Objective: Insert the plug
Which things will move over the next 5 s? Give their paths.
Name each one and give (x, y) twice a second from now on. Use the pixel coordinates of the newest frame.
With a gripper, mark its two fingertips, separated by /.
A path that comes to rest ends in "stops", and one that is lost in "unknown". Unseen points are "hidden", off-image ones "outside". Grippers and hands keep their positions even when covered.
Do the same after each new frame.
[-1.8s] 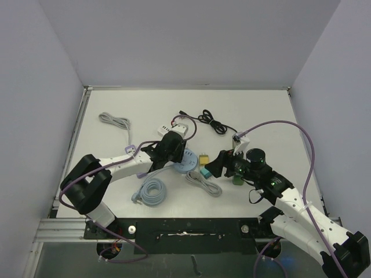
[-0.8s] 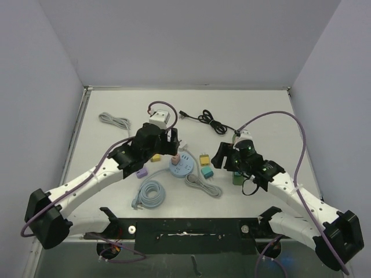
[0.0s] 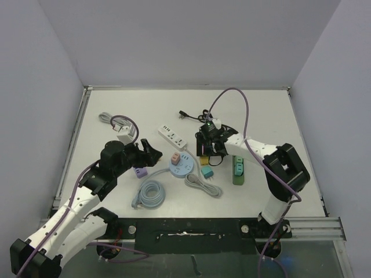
yellow plug adapter: (204, 159) (204, 159) (201, 154) (190, 150) (184, 144) (183, 146) (183, 149) (183, 153) (184, 158) stops
robot's left gripper: (149, 153)/(161, 153) (150, 153)/(162, 153) (152, 153)/(164, 154) (173, 152)/(185, 157) (180, 144)/(189, 148) (183, 140)/(186, 142) (185, 144)/(187, 145) (183, 146)/(185, 147) (183, 161)/(185, 161) (184, 165)/(185, 165) (179, 161)/(185, 160)
robot's right gripper: (200, 154)/(214, 154) (201, 159)/(211, 158) (199, 154)/(206, 155) (189, 143)/(194, 148) (182, 138)/(186, 144) (181, 135)/(184, 142) (201, 133)/(208, 144) (198, 154)/(209, 149) (187, 171)/(191, 152) (180, 169)/(181, 160) (177, 164)/(178, 155)

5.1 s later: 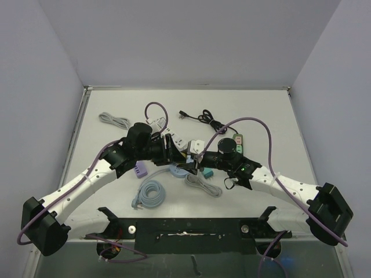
yellow plug adapter: (183, 156) (178, 158) hidden hidden hidden (186, 166) (186, 164) stops
robot's left gripper: (180, 161)/(185, 160) (179, 161)/(182, 161) (179, 167)/(183, 167) (185, 165)/(189, 166) (186, 165)/(189, 166) (184, 165)/(188, 166) (186, 165)/(190, 167) (186, 165)/(190, 167) (186, 155)/(198, 160) (159, 146)/(175, 149) (155, 154)/(168, 155)
robot's right gripper: (177, 164)/(178, 155) (176, 168)/(179, 154) (190, 175)/(196, 162) (198, 177)/(206, 165) (199, 178)/(207, 168) (200, 177)/(208, 168) (201, 176)/(209, 167) (201, 176)/(210, 167) (202, 177)/(212, 170) (207, 173)/(219, 170) (200, 169)/(212, 167)

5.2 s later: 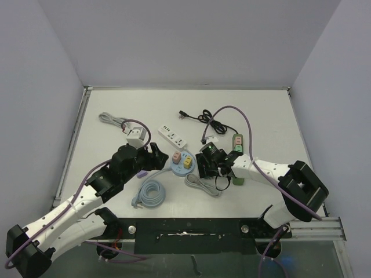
teal plug adapter: hidden hidden (197, 153) (188, 155) (187, 156) (187, 154) hidden hidden hidden hidden (132, 146)
robot's left gripper: (155, 154)/(167, 155) (156, 153)/(169, 154) (162, 151)/(175, 152) (177, 147)/(186, 149) (182, 155)/(189, 156) (184, 156)/(186, 156) (140, 154)/(144, 152) (128, 151)/(132, 149) (130, 147)/(134, 145) (130, 148)/(134, 147) (131, 145)/(135, 143)
robot's right gripper: (202, 174)/(213, 171) (205, 171)/(212, 169) (195, 158)/(201, 153) (184, 161)/(189, 153) (183, 163)/(187, 155) (181, 162)/(187, 152) (186, 163)/(197, 153) (188, 167)/(199, 158) (191, 168)/(201, 159) stops

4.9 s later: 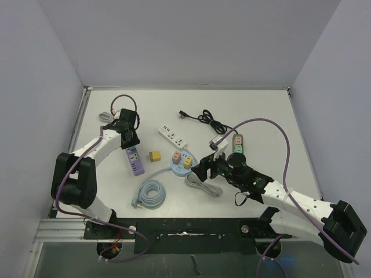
yellow plug adapter: (155, 156) (155, 156) (155, 156) (155, 156) (155, 156) (155, 156) (155, 156) (155, 154) (158, 152) hidden (160, 135)
robot's left gripper: (131, 146)/(135, 144) (133, 144)/(136, 143) (131, 148)/(140, 146) (129, 140)/(140, 138) (127, 151)/(138, 149) (119, 150)/(130, 146) (113, 149)/(124, 145) (113, 149)/(124, 145) (114, 150)/(124, 145) (118, 149)/(128, 146) (139, 142)/(147, 142)
robot's right gripper: (192, 168)/(202, 159) (192, 167)/(203, 158) (196, 165)/(208, 157) (195, 151)/(209, 147) (180, 145)/(194, 141) (161, 147)/(172, 140) (151, 159)/(160, 151) (151, 157)/(160, 149) (154, 151)/(159, 147) (152, 145)/(159, 144) (156, 136)/(161, 139)

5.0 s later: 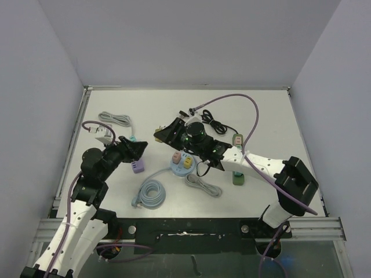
yellow plug adapter: (159, 135) (169, 130) (173, 131) (173, 130) (171, 130) (160, 138) (140, 154) (132, 154) (131, 153) (133, 151) (133, 151)
robot's left gripper: (138, 142)/(146, 142) (158, 143)/(166, 145) (165, 136)/(175, 140) (169, 132)/(177, 134) (171, 129)/(175, 130) (157, 139)/(161, 139) (138, 155)/(142, 154) (130, 154)/(134, 153) (129, 153)/(133, 152) (132, 151)/(136, 150) (132, 150)/(136, 149)
robot's right gripper: (155, 135)/(160, 138) (166, 129)/(169, 134) (169, 130)/(172, 136) (171, 130)/(173, 136) (170, 128)/(173, 137) (191, 131)/(198, 141) (201, 139)/(213, 148) (209, 143)/(221, 152) (216, 146)/(228, 155) (217, 147)/(229, 156) (219, 147)/(231, 157)

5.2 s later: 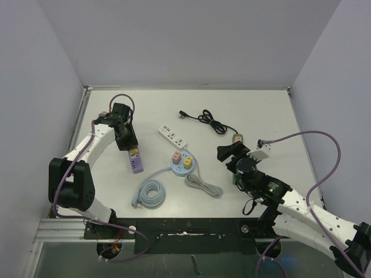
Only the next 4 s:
robot's left gripper: (132, 149)/(136, 148) (132, 151)/(136, 149) (134, 153)/(137, 151) (134, 153)/(138, 152) (134, 153)/(138, 152) (130, 150)/(141, 147) (123, 145)/(135, 142) (99, 141)/(115, 139) (75, 145)/(92, 140)
robot's right gripper: (219, 148)/(231, 157) (220, 148)/(232, 158) (221, 148)/(233, 158) (221, 149)/(233, 158) (222, 150)/(234, 160) (224, 152)/(237, 162) (233, 152)/(249, 161) (250, 151)/(270, 158) (269, 148)/(291, 156)

